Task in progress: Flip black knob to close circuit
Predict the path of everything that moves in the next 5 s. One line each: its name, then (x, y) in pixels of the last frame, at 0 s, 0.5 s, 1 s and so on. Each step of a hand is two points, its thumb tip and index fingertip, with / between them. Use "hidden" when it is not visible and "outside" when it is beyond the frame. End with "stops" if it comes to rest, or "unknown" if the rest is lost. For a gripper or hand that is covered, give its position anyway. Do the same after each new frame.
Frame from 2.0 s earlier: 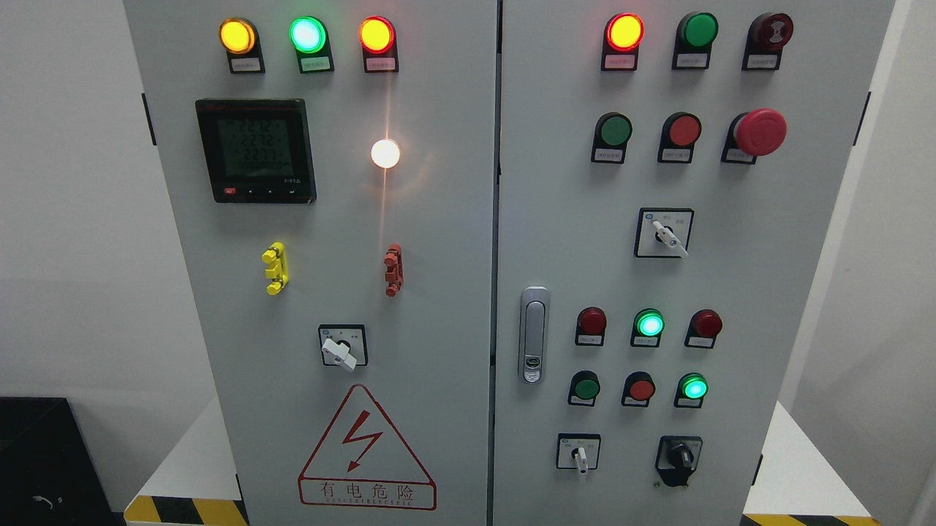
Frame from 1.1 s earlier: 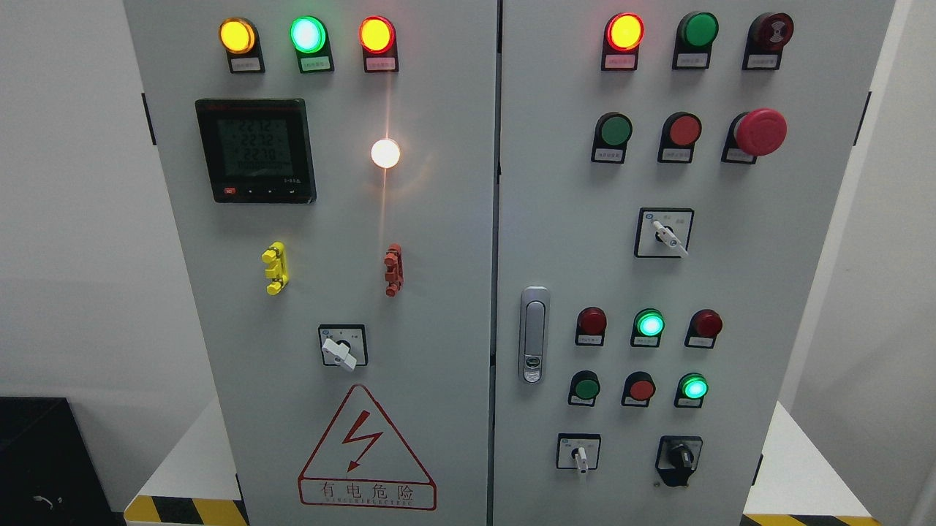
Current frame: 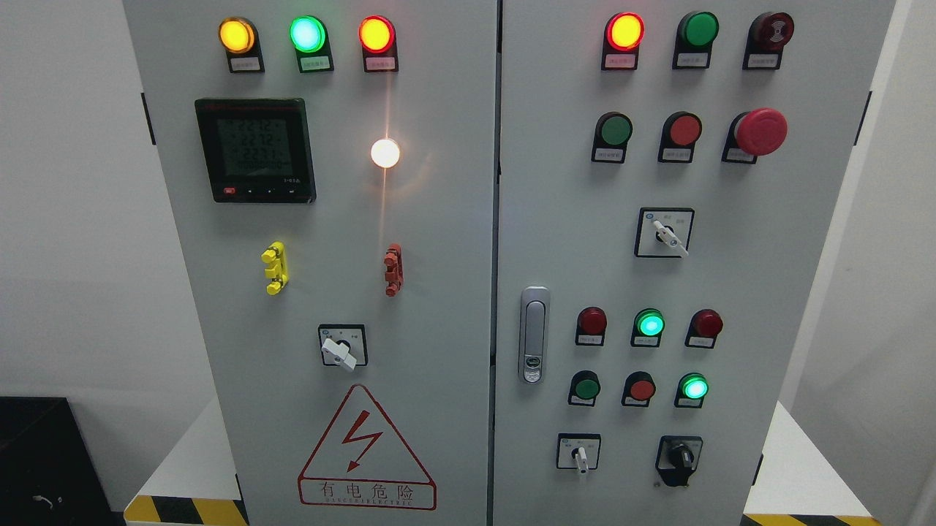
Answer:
right robot hand: outside outside outside outside outside outside outside outside (649, 498)/(712, 487) (658, 478)/(724, 466) (663, 466)/(730, 456)

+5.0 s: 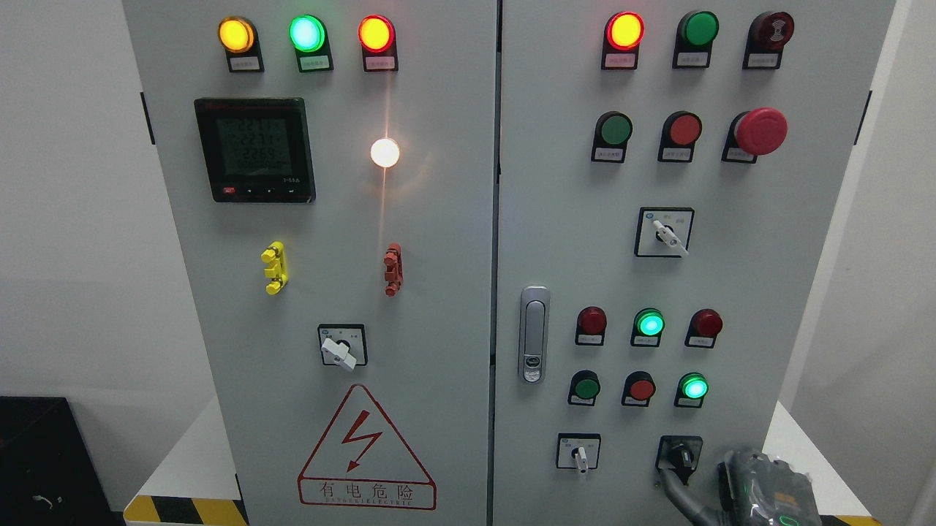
right robot hand: (663, 466)/(730, 456) (663, 468)/(733, 456) (667, 470)/(737, 456) (674, 474)/(743, 457) (680, 477)/(748, 458) (684, 478)/(751, 458) (688, 478)/(753, 458) (685, 474)/(750, 456) (671, 466)/(739, 451) (646, 479)/(711, 465) (641, 507)/(703, 492)

